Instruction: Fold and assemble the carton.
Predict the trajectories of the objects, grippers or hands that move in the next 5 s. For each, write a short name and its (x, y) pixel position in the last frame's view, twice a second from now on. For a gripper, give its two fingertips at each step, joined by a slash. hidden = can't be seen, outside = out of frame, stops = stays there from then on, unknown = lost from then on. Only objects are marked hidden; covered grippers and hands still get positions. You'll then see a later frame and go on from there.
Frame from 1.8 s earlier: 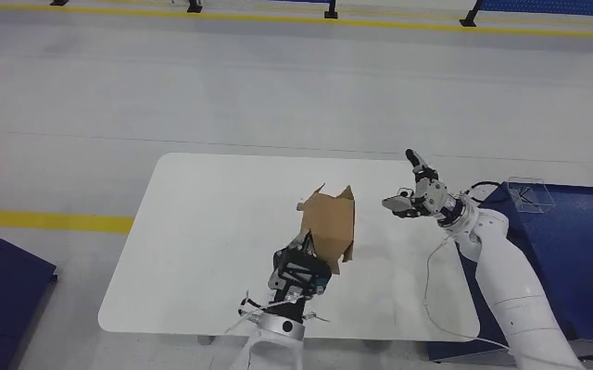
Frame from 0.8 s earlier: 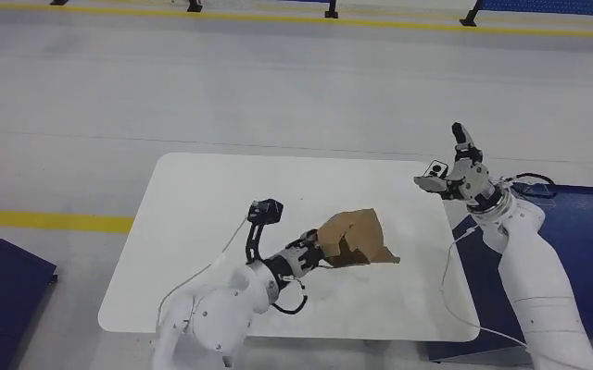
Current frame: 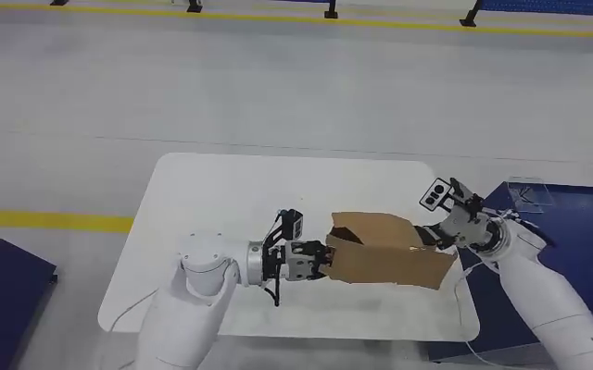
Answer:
brown cardboard carton: (382, 250) (389, 258) (391, 260) (387, 254) (386, 247) (382, 252) (378, 263) (379, 267) (390, 253) (397, 243) (381, 254)
robot's left gripper: (352, 259)/(353, 259) (361, 267)/(361, 266) (361, 271)/(361, 271) (342, 275)/(350, 256) (293, 266)/(311, 239) (311, 276)/(348, 259) (307, 273)/(346, 257) (320, 277)/(365, 264) (299, 258)/(330, 241) (284, 251)/(304, 240) (285, 252)/(308, 249)
robot's right gripper: (456, 177)/(409, 238) (430, 202)/(400, 257) (405, 234)/(399, 247) (395, 240)/(395, 241) (398, 242)/(398, 242) (397, 252)/(396, 252) (394, 261)/(393, 261) (390, 274)/(390, 274) (410, 239)/(410, 239) (416, 224)/(415, 225) (401, 228)/(401, 229)

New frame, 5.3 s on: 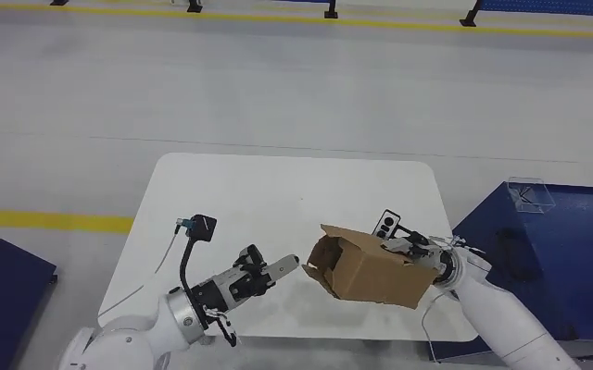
brown cardboard carton: (365, 266) (355, 283) (361, 277) (363, 275) (354, 288) (347, 281) (339, 274) (334, 289) (339, 289) (344, 285) (347, 290)
robot's left gripper: (265, 255)/(297, 260) (264, 270)/(293, 288) (255, 270)/(288, 274) (252, 273)/(276, 281) (269, 283)/(300, 300) (273, 285)/(310, 299) (262, 271)/(297, 274) (260, 273)/(296, 276) (270, 283)/(310, 293) (234, 252)/(252, 249) (264, 274)/(293, 282)
robot's right gripper: (381, 246)/(381, 247) (368, 262)/(368, 263) (371, 274)/(371, 275) (390, 253)/(389, 254) (376, 267)/(376, 268) (364, 276)/(364, 277) (353, 266)/(353, 267) (343, 286)/(343, 286) (353, 287)/(353, 288) (357, 261)/(357, 262) (360, 265)/(360, 266)

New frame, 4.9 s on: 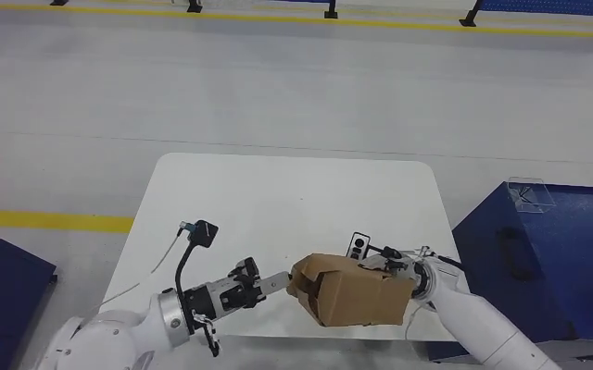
brown cardboard carton: (347, 290) (349, 290) (351, 297) (352, 306) (354, 309) (354, 310) (352, 276) (348, 237) (335, 256) (313, 260) (314, 257)
robot's left gripper: (261, 270)/(290, 278) (265, 264)/(291, 265) (271, 277)/(303, 282) (283, 292)/(318, 304) (293, 293)/(333, 304) (273, 277)/(305, 281) (252, 272)/(275, 270) stops
robot's right gripper: (359, 265)/(359, 266) (364, 266)/(364, 266) (365, 268)/(364, 269) (361, 276)/(360, 277) (358, 287)/(358, 287) (360, 284)/(360, 285) (358, 262)/(358, 263) (349, 219)/(348, 219) (351, 261)/(351, 261) (328, 261)/(327, 261) (324, 244)/(323, 244)

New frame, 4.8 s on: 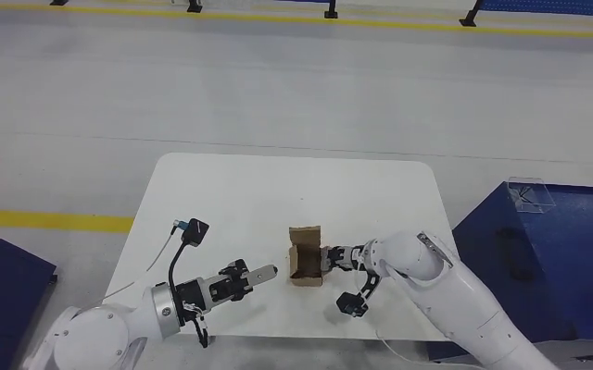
brown cardboard carton: (307, 260) (326, 252) (307, 256) (297, 261) (297, 261) (297, 261) (297, 261) (297, 261) (297, 261) (300, 261) (295, 259)
robot's left gripper: (252, 272)/(275, 270) (252, 271)/(275, 270) (252, 271)/(275, 270) (252, 272)/(275, 270) (252, 272)/(275, 270) (252, 272)/(275, 270) (251, 273)/(275, 270) (237, 262)/(285, 250) (242, 264)/(291, 254) stops
robot's right gripper: (322, 260)/(321, 260) (342, 248)/(341, 248) (322, 257)/(322, 257) (321, 261)/(308, 255) (365, 193)/(345, 246) (352, 204)/(340, 265) (352, 199)/(339, 258) (339, 215)/(357, 257) (326, 242)/(362, 270) (307, 255)/(345, 280) (300, 253)/(338, 278)

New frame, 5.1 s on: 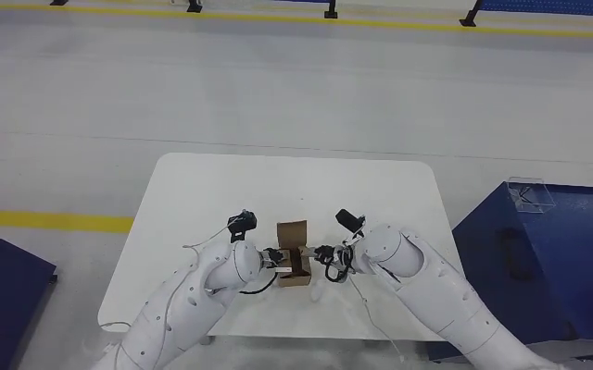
brown cardboard carton: (294, 259) (293, 259) (292, 259) (292, 259) (292, 259) (302, 250) (300, 265) (301, 268) stops
robot's left gripper: (242, 266)/(290, 254) (239, 269)/(287, 255) (248, 239)/(295, 241) (263, 227)/(302, 235) (277, 231)/(292, 233) (280, 237)/(281, 237) (278, 253)/(279, 253) (274, 266)/(309, 277) (266, 263)/(313, 277) (277, 263)/(319, 279) (285, 281)/(329, 307)
robot's right gripper: (301, 251)/(339, 275) (296, 259)/(338, 278) (304, 242)/(339, 269) (324, 243)/(352, 276) (326, 241)/(352, 275) (321, 239)/(349, 273) (326, 237)/(353, 270) (334, 244)/(366, 273) (336, 274)/(374, 296) (326, 278)/(364, 300) (323, 276)/(361, 299)

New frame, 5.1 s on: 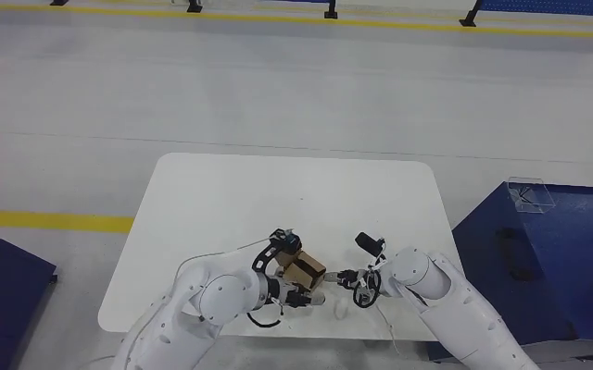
brown cardboard carton: (301, 271) (300, 271) (303, 271) (308, 269) (312, 269) (313, 269) (313, 269) (311, 269) (309, 268) stops
robot's left gripper: (284, 278)/(327, 302) (266, 259)/(310, 273) (281, 263)/(324, 284) (291, 268)/(336, 297) (300, 273)/(344, 305) (302, 273)/(347, 304) (302, 274)/(348, 305) (303, 275)/(349, 306) (304, 277)/(350, 308) stops
robot's right gripper: (322, 276)/(360, 298) (321, 276)/(359, 298) (320, 277)/(358, 299) (325, 274)/(363, 296) (328, 268)/(365, 290) (335, 266)/(365, 287) (329, 265)/(361, 284) (326, 265)/(360, 282) (325, 265)/(359, 282) (323, 264)/(358, 281) (318, 266)/(352, 282)

